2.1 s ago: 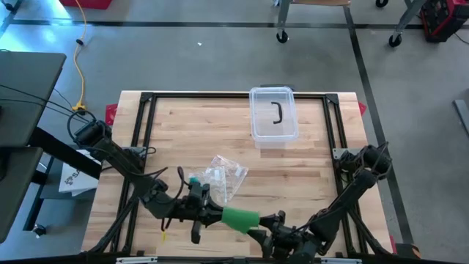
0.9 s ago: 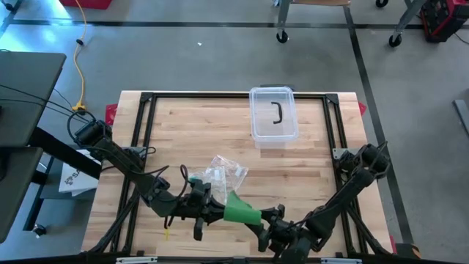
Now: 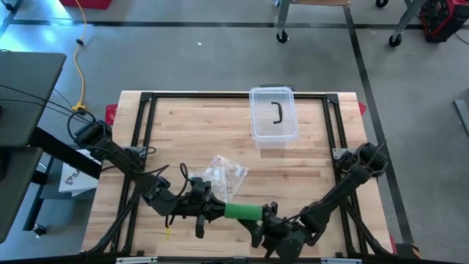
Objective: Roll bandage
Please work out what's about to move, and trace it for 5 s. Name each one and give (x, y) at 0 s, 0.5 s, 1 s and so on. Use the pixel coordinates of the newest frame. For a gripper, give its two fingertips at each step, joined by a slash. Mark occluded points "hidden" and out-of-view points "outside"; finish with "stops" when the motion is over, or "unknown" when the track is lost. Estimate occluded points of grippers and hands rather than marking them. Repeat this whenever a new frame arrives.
green bandage: (243, 212) (243, 208) (242, 216) (242, 228) (240, 235) (236, 240) (234, 243) (233, 242) (234, 243) (235, 242) (235, 235)
robot's left gripper: (234, 210)/(234, 211) (234, 206)/(234, 207) (230, 197)/(230, 198) (229, 212)/(230, 213) (231, 222)/(231, 223) (226, 238)/(225, 239) (222, 251)/(222, 252) (223, 247)/(223, 248) (223, 245)/(223, 246) (225, 239)/(224, 240) (224, 221)/(224, 222)
robot's right gripper: (245, 211)/(238, 219) (241, 215)/(239, 216) (242, 237)/(242, 236) (246, 227)/(246, 227) (234, 242)/(234, 242) (241, 223)/(241, 223) (234, 217)/(235, 214) (236, 226)/(240, 214) (242, 227)/(243, 226) (245, 239)/(245, 239) (245, 247)/(245, 247)

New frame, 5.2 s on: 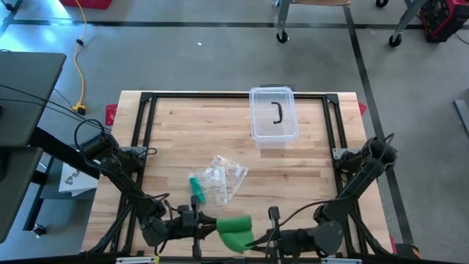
green bandage: (235, 232) (234, 233) (233, 234) (232, 235) (231, 238) (230, 240) (230, 241) (229, 241) (229, 241) stops
robot's left gripper: (225, 222)/(225, 223) (226, 238)/(226, 239) (220, 243)/(220, 244) (221, 242)/(221, 243) (221, 241)/(221, 242) (221, 241)/(221, 242) (220, 241)/(220, 242) (217, 247)/(217, 248) (219, 240)/(219, 241) stops
robot's right gripper: (245, 247)/(245, 247) (240, 209)/(240, 209) (243, 208)/(243, 208) (241, 213)/(241, 212) (241, 217)/(243, 205) (245, 207)/(250, 194) (249, 220)/(248, 207) (248, 233)/(249, 221) (233, 240)/(233, 226) (235, 243)/(234, 230) (231, 241)/(231, 240)

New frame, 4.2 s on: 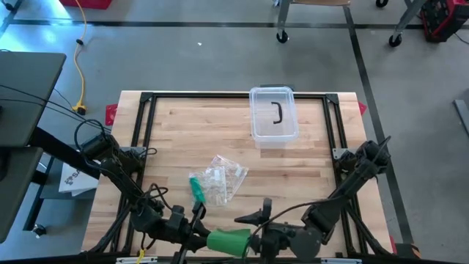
green bandage: (229, 241) (227, 242) (225, 243) (224, 239) (223, 246) (217, 254) (212, 260) (210, 260) (212, 259) (216, 257) (218, 256)
robot's left gripper: (219, 241)/(219, 242) (219, 241)/(219, 242) (217, 239)/(217, 240) (216, 229)/(216, 230) (215, 240)/(215, 241) (209, 255)/(209, 256) outside (207, 259)/(206, 260) (209, 257)/(208, 258) stops
robot's right gripper: (234, 235)/(235, 222) (231, 244)/(230, 232) (231, 247)/(231, 247) (229, 257)/(229, 257) (228, 252)/(228, 252) (225, 252)/(226, 239) (224, 251)/(225, 238) outside/(223, 250) outside/(222, 259) (220, 257)/(220, 250) (218, 254)/(218, 242)

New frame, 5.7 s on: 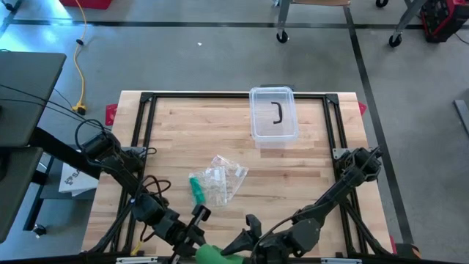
green bandage: (218, 257) (217, 256) (218, 254) (225, 251) (229, 248) (235, 240) (241, 222) (245, 209) (251, 220) (251, 227) (252, 228)
robot's left gripper: (210, 256)/(210, 257) (210, 255)/(210, 257) (209, 251)/(209, 253) (223, 242)/(222, 243) (224, 245)/(224, 246) (229, 233)/(228, 235) (235, 220)/(235, 221) (235, 203)/(235, 203) (245, 219)/(245, 220) (245, 224)/(245, 225) (243, 228)/(243, 229)
robot's right gripper: outside/(222, 254) (220, 255)/(220, 254) outside outside outside/(221, 259) (223, 262)/(223, 246) (244, 240)/(245, 227) (254, 230)/(256, 219) (256, 230)/(256, 219) (250, 230)/(250, 218) (250, 239)/(248, 229)

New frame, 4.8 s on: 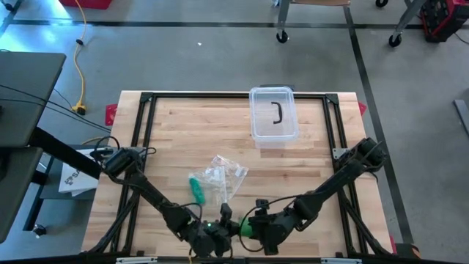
green bandage: (251, 229) (254, 227) (256, 218) (257, 208) (257, 212) (257, 211) (259, 211) (258, 207) (254, 208) (251, 209) (253, 216)
robot's left gripper: (244, 228)/(244, 229) (242, 225)/(242, 227) (230, 209)/(231, 218) (247, 205)/(249, 216) (251, 206)/(251, 222) (251, 209)/(252, 224) (251, 213)/(252, 218) (250, 202)/(250, 206) (249, 204)/(246, 212) (243, 203)/(241, 210) (232, 195)/(234, 206)
robot's right gripper: (250, 236)/(248, 225) (249, 235)/(248, 231) (258, 217)/(258, 214) (257, 210)/(257, 207) (257, 215)/(257, 212) (256, 214)/(256, 210) (256, 215)/(257, 210) (271, 214)/(272, 201) (262, 223)/(262, 210) (253, 207)/(254, 199) (259, 222)/(259, 213)

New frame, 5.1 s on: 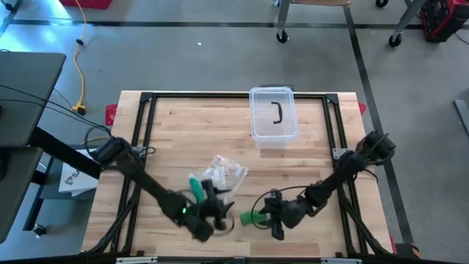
empty clear plastic wrapper: (228, 178) (228, 178) (227, 177) (230, 178) (234, 179) (237, 180) (238, 181) (240, 185) (244, 188) (246, 194) (247, 196)
clear packet with green roll: (207, 187) (207, 187) (201, 185) (199, 186) stops
robot's left gripper: (231, 190)/(235, 201) (222, 180)/(226, 189) (201, 177)/(205, 187) (232, 184)/(235, 194) (234, 195)/(235, 196) (241, 204)/(241, 204) (235, 194)/(235, 200) (235, 201)/(235, 201) (240, 202)/(240, 202) (247, 208)/(247, 208) (249, 208)/(249, 208)

